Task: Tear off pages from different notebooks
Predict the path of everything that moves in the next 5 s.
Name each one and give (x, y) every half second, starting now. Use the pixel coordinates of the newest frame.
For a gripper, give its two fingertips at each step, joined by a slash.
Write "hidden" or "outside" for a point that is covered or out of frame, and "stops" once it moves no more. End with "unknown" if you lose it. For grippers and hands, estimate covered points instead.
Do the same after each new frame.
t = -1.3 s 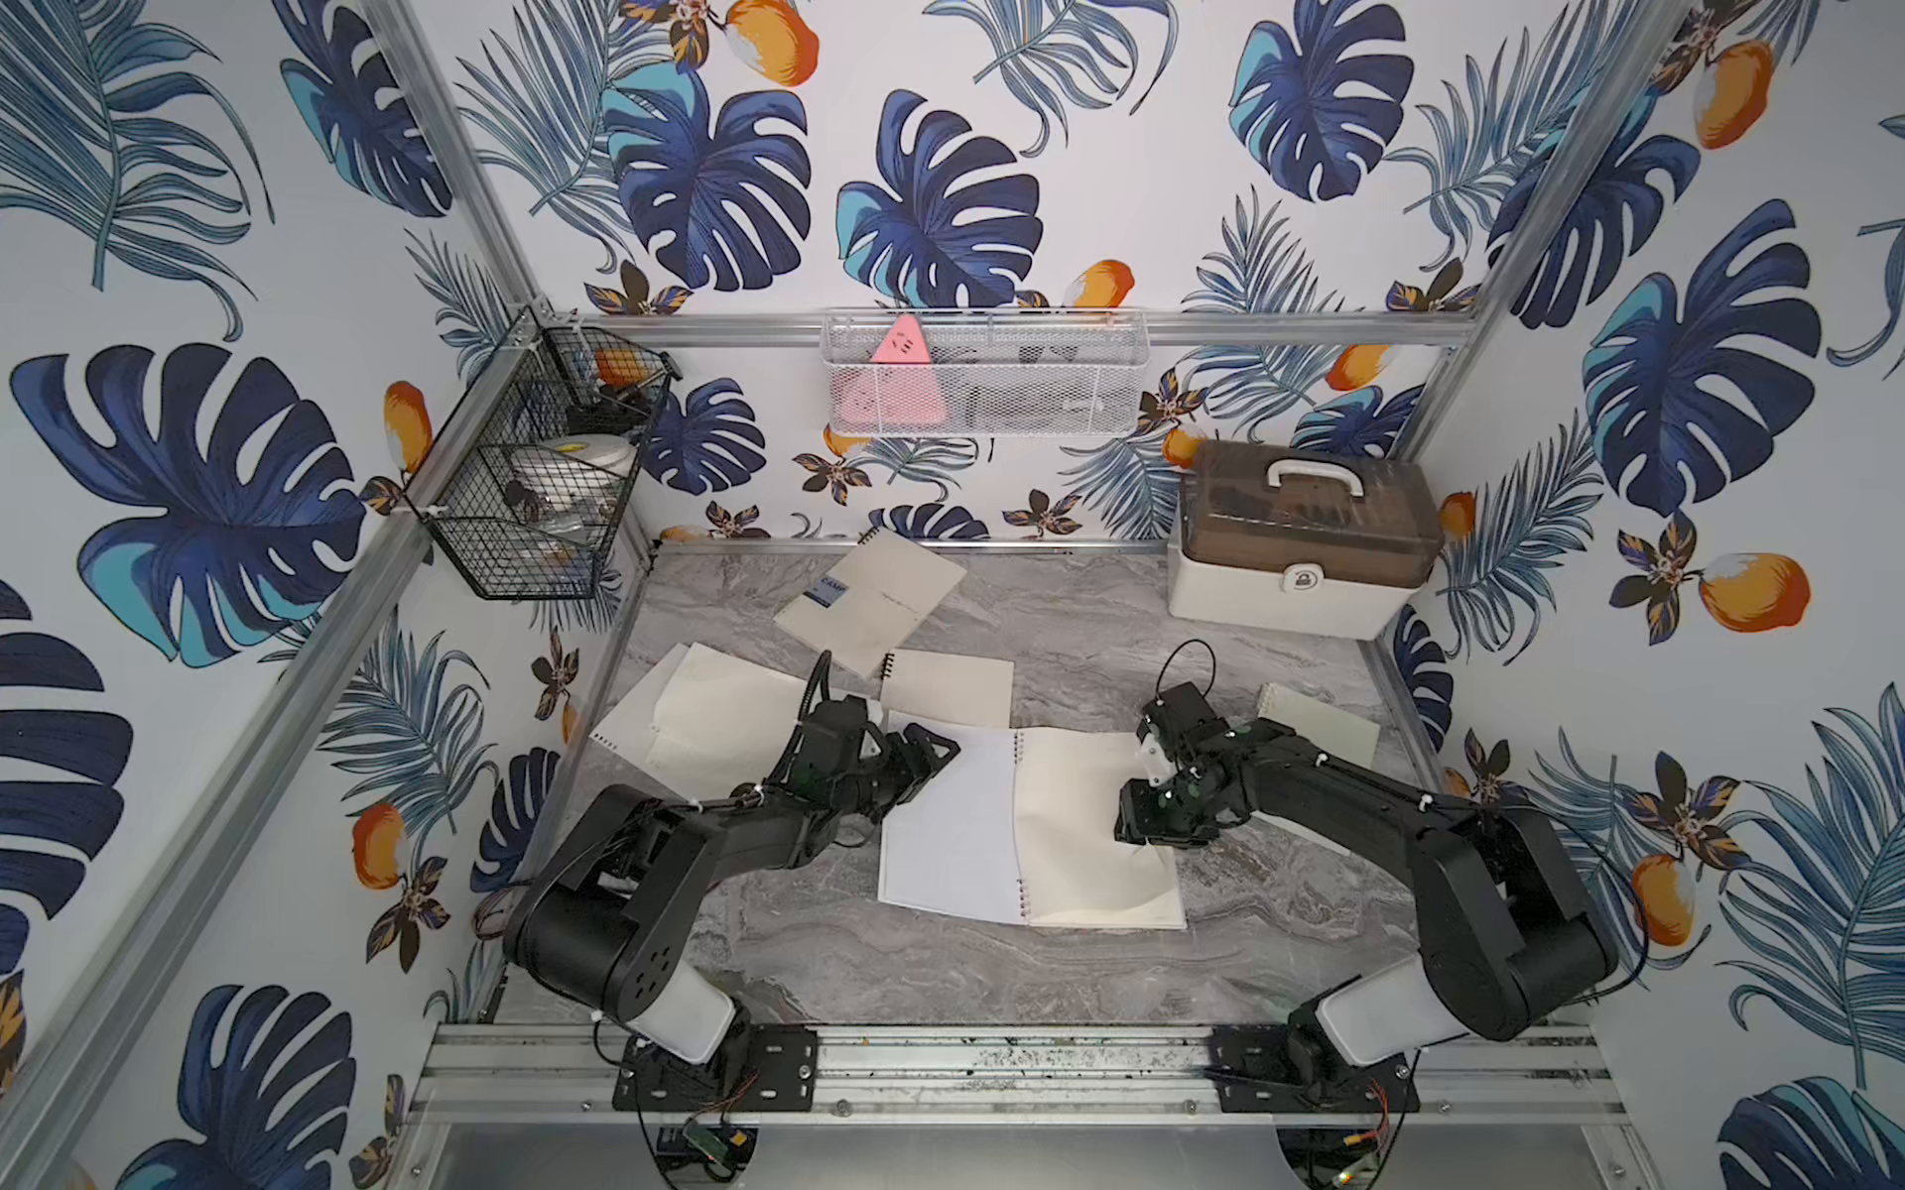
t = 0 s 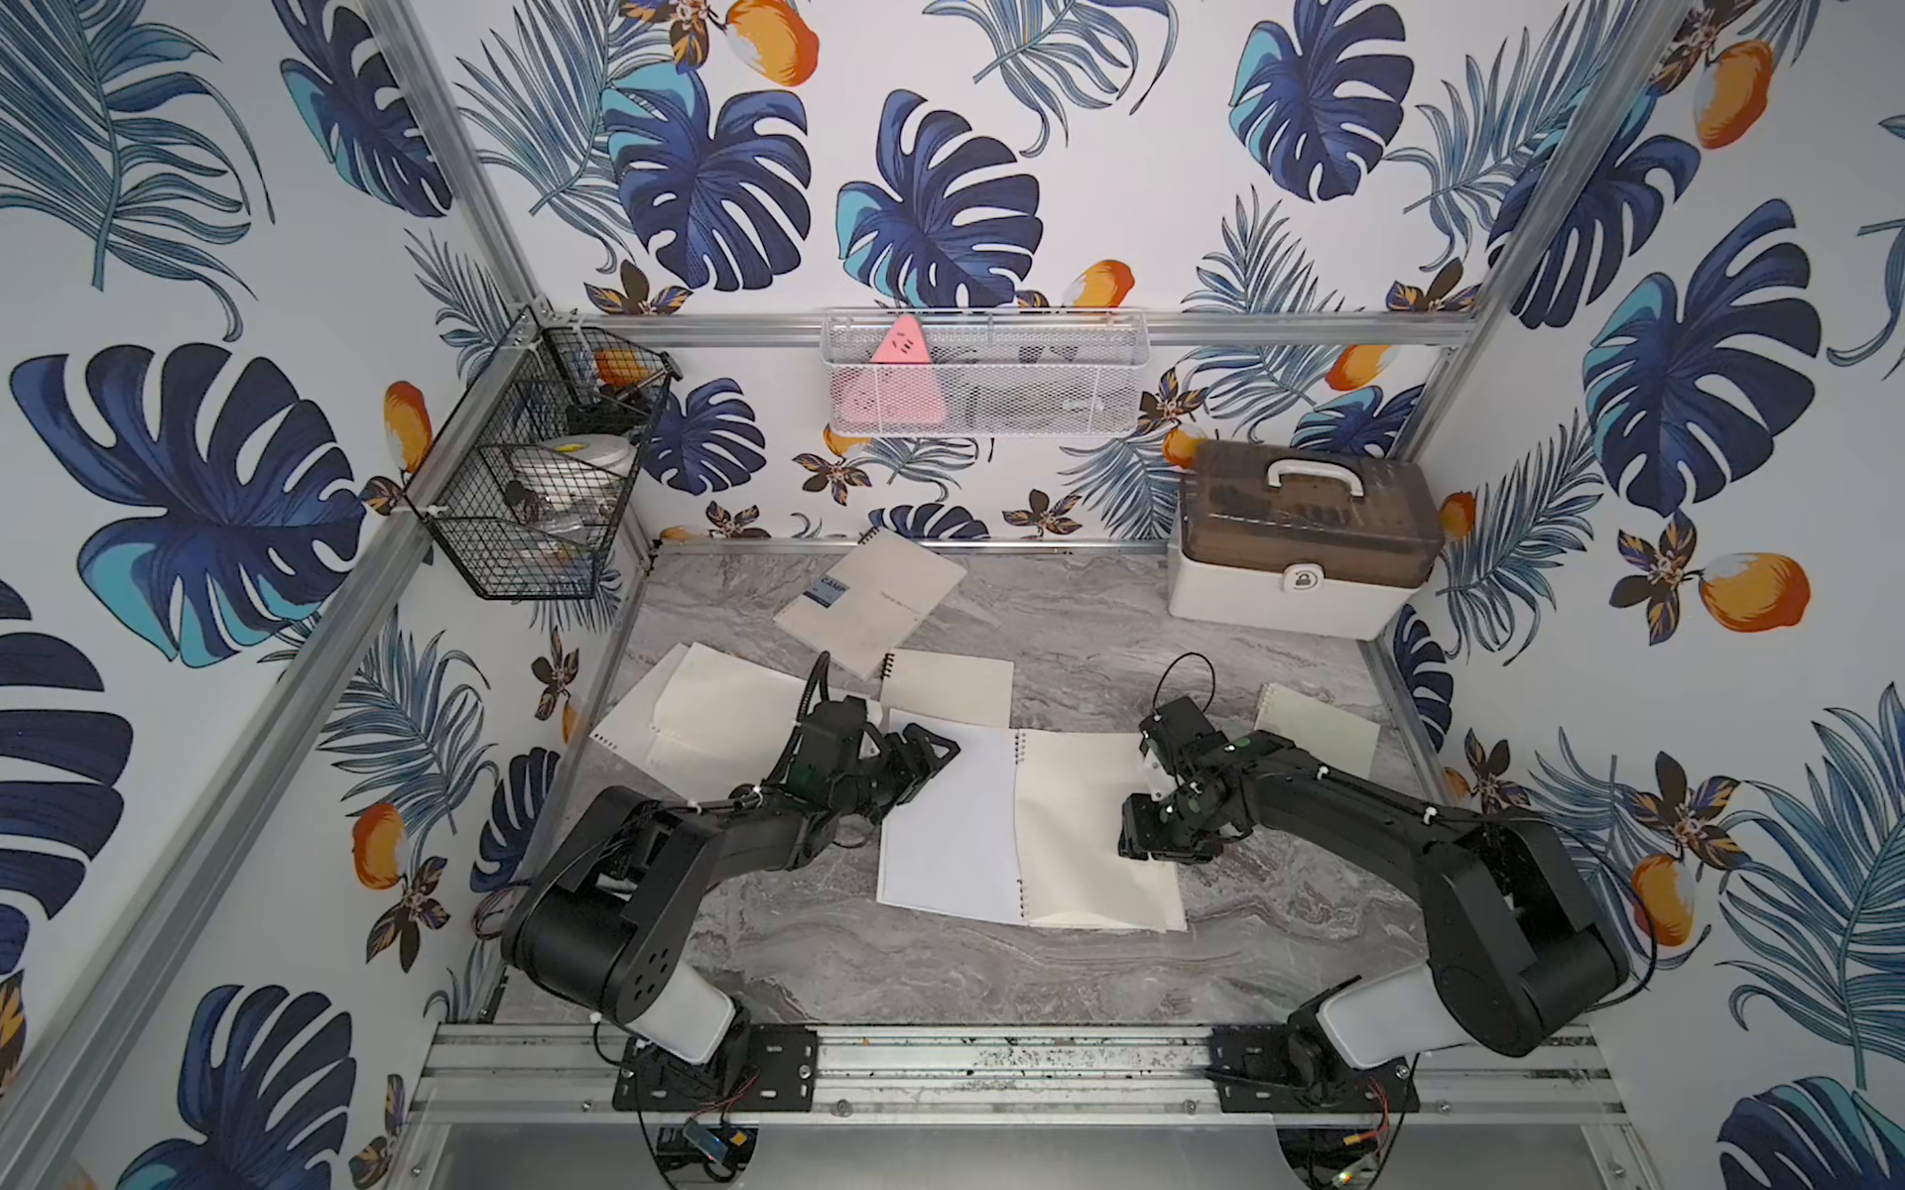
cream notebook page: (1095, 830) (1095, 830) (1095, 830) (1095, 829) (1095, 827) (1095, 825) (1085, 820) (1058, 839) (1025, 885) (1054, 903) (1117, 872)
robot's left gripper: (928, 783)/(958, 748) (928, 783)/(956, 747) (925, 779)/(952, 744) (925, 779)/(951, 746) (927, 774)/(950, 745) (918, 773)/(941, 744) (917, 771)/(927, 760) (918, 767)/(920, 765) (908, 768)/(909, 766) (906, 766)/(907, 764) (911, 735)/(913, 732)
robot's right gripper: (1122, 851)/(1157, 853) (1106, 824)/(1136, 840) (1125, 816)/(1154, 840) (1124, 815)/(1145, 836) (1115, 778)/(1137, 798) (1091, 743)/(1108, 751) (1077, 745)/(1091, 750) (980, 777)/(981, 776) (956, 902)/(956, 901) (1018, 885)/(1019, 884) (1097, 785)/(1098, 785)

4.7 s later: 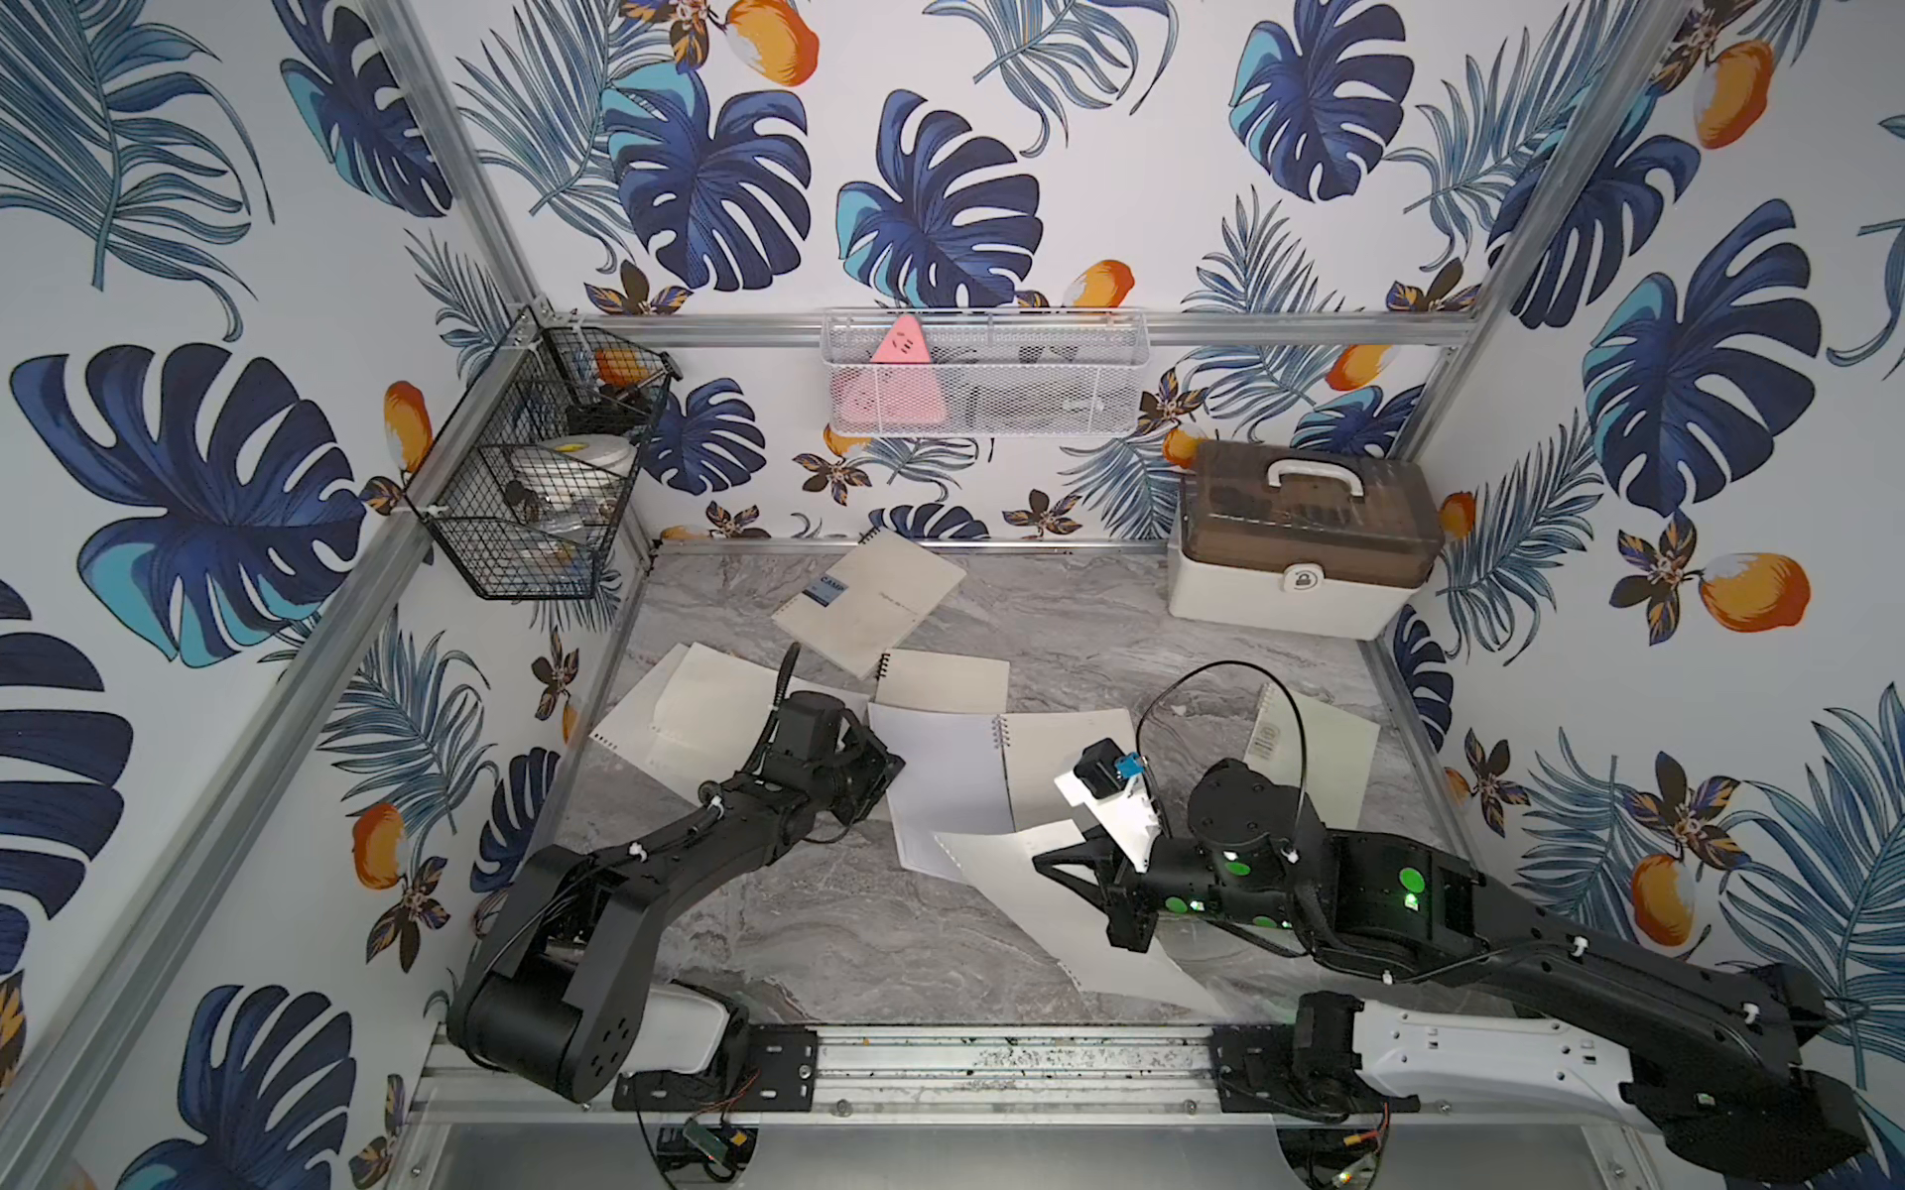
large cream spiral notebook: (1018, 797) (1048, 788) (1083, 812) stops
cream notebook page: (1077, 907) (1143, 848) (1274, 824) (1147, 779) (1029, 726) (881, 703) (754, 725) (746, 722) (734, 718) stops
robot's left gripper: (900, 764)/(901, 762) (965, 720)/(981, 705) (1064, 742)/(1126, 715) (991, 725)/(1036, 730) (1018, 736)/(1019, 737) (782, 669)/(783, 667) (666, 728)/(697, 676) (651, 751)/(706, 692) (699, 770)/(772, 744) (757, 738)/(827, 739) (759, 713)/(829, 715)
robot's right gripper: (1036, 860)/(1036, 859) (1161, 752)/(1161, 752) (1254, 727)/(1254, 728) (1085, 702)/(1085, 702) (1078, 679)/(1079, 679) (1091, 709)/(1121, 714) (1098, 727)/(1147, 732) (1144, 710)/(1216, 712) (1190, 727)/(1264, 731) (1197, 716)/(1264, 725) (1188, 713)/(1255, 716)

